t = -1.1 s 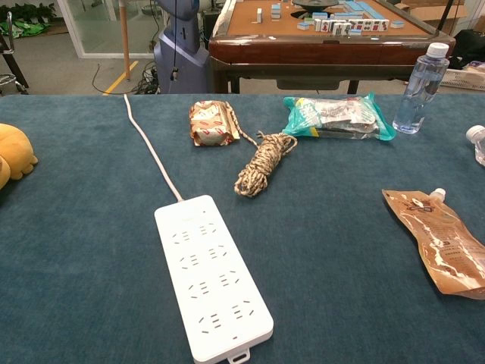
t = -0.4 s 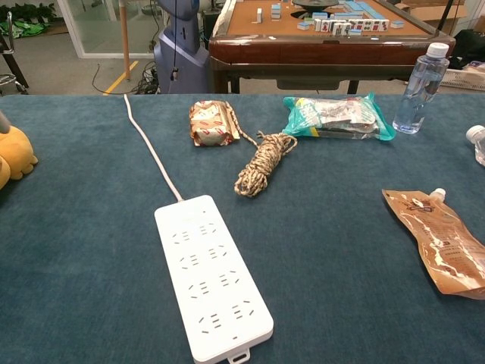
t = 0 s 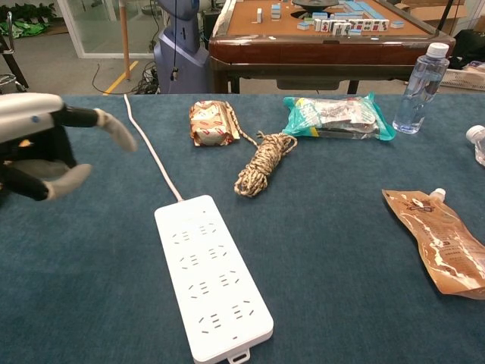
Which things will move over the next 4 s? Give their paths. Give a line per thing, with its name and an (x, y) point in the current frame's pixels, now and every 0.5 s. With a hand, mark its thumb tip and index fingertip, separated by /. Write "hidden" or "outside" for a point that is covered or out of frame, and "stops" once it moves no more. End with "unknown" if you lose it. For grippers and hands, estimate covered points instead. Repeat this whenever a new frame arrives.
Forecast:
five-fingered robot hand: (89, 168)/(134, 149) (180, 196)/(220, 178) (182, 209)/(217, 194) (172, 224)/(205, 209) (159, 226)/(190, 211) (158, 229)/(190, 215) (158, 232)/(190, 218) (149, 221)/(184, 204) (55, 162)/(76, 139)

